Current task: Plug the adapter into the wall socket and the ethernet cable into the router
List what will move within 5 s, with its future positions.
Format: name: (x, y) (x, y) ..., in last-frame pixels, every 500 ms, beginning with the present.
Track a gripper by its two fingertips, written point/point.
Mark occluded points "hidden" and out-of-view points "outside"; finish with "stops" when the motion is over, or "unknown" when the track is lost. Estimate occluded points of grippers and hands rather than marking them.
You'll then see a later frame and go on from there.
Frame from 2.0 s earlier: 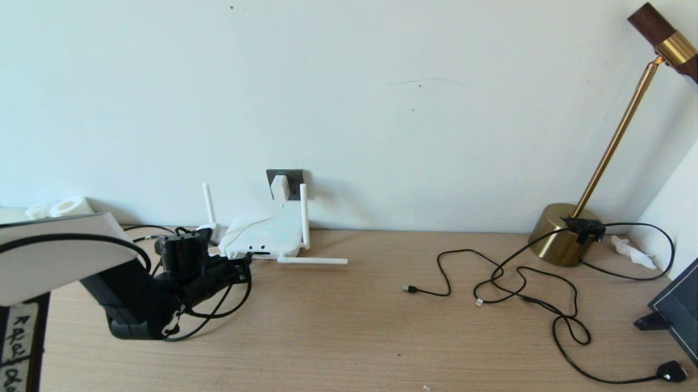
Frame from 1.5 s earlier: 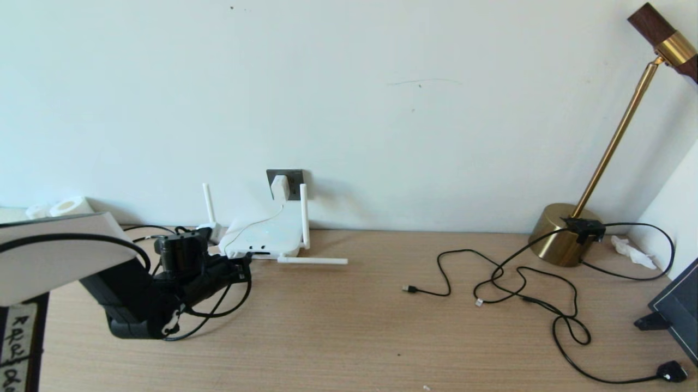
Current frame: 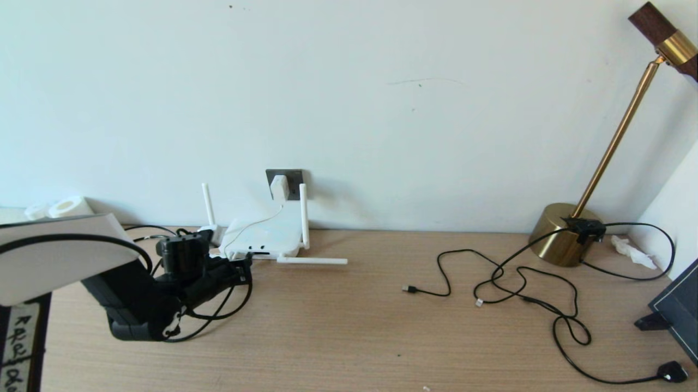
black ethernet cable with clear plug: (249, 256) (249, 256) (251, 266) (261, 261) (293, 205) (367, 188) (399, 155) (448, 160) (475, 172) (491, 185) (507, 198)
left gripper: (245, 259)/(251, 262) (245, 259)/(251, 262) (247, 270)/(253, 273) (256, 266)/(262, 271) (282, 206)/(287, 215) (349, 191)/(354, 200) (376, 157)/(383, 170) (424, 159)/(431, 173) (452, 169)/(459, 183) (468, 182)/(474, 194) (484, 194)/(490, 205)
right gripper: outside outside outside outside outside outside outside (670, 146)/(639, 225) (635, 140)/(608, 232) (583, 131)/(561, 241) (530, 122)/(514, 250)

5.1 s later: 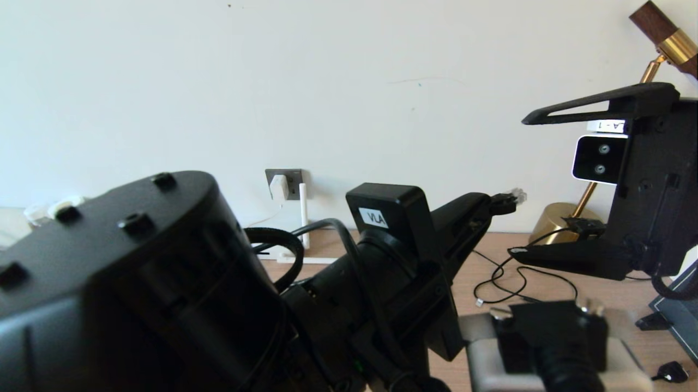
black ethernet cable with clear plug: (509, 199) (513, 199) (510, 196) (509, 201) (513, 208) (511, 212) (502, 216) (500, 214) (490, 208) (488, 211) (468, 262)
left gripper: (486, 196)/(492, 207) (490, 196)/(496, 208) (489, 191)/(494, 203) (488, 196)/(494, 208) (491, 205)/(497, 216) (488, 209)/(494, 220) (479, 213)/(484, 223) (477, 211)/(483, 222) (471, 204)/(477, 216) (471, 201)/(477, 218) (472, 168)/(489, 252)
right gripper: (523, 121)/(508, 252) (504, 172)/(499, 226) (495, 191)/(497, 212) (494, 193)/(497, 216) (498, 176)/(496, 234) (500, 152)/(493, 255) (503, 155)/(496, 251) (500, 169)/(495, 239) (494, 203)/(496, 216) stops

